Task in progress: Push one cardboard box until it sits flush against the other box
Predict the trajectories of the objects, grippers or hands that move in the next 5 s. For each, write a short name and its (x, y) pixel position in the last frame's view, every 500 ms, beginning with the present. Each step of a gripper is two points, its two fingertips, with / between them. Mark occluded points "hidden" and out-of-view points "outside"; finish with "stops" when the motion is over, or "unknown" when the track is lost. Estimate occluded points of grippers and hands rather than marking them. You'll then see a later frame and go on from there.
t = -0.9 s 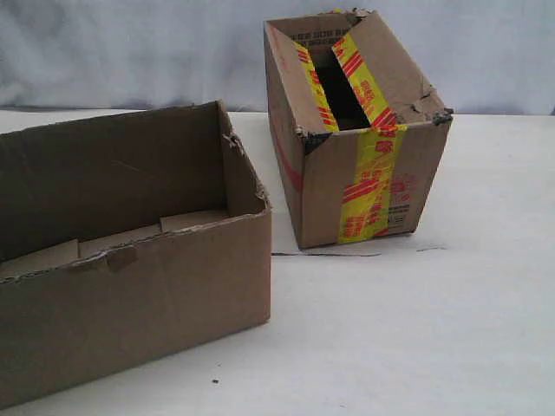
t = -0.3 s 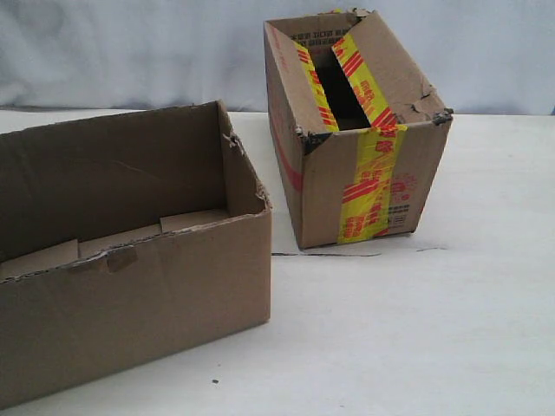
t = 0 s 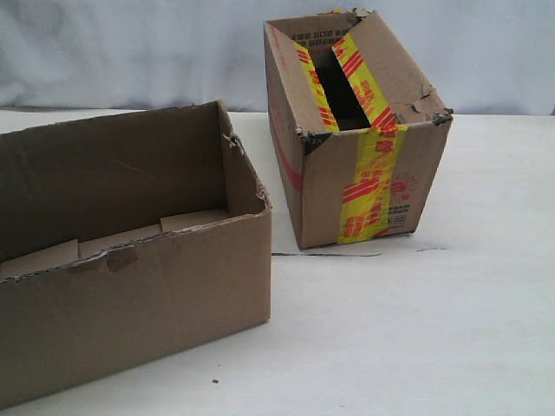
open plain cardboard box: (121, 245) (121, 245) (120, 230) (119, 204) (125, 178) (140, 154) (149, 142) (153, 138) (153, 138) (158, 136) (176, 130)
black robot gripper: outside (3, 300)/(2, 316) (11, 277)/(11, 292) (26, 239)/(27, 253) (45, 192)/(47, 203) (67, 133)/(68, 143) (68, 94)/(70, 103) outside outside (38, 75)/(39, 83) (73, 60)/(73, 68)

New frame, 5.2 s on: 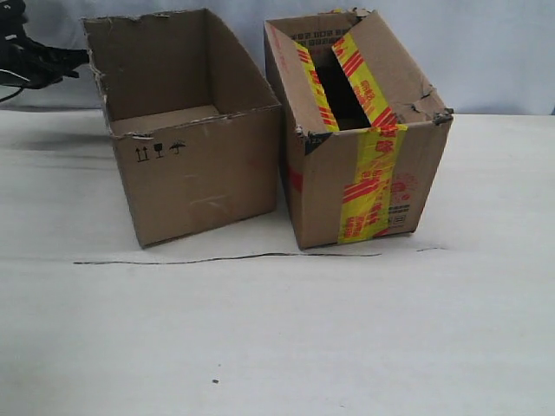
open plain cardboard box: (185, 127) (210, 127) stops
cardboard box with yellow tape: (353, 131) (364, 128) (367, 128) stops
black robot gripper: (88, 54)/(89, 61) (129, 53)/(128, 62) (133, 72)/(129, 83) (124, 81)/(118, 96) (81, 55)/(70, 77) outside outside outside outside outside outside

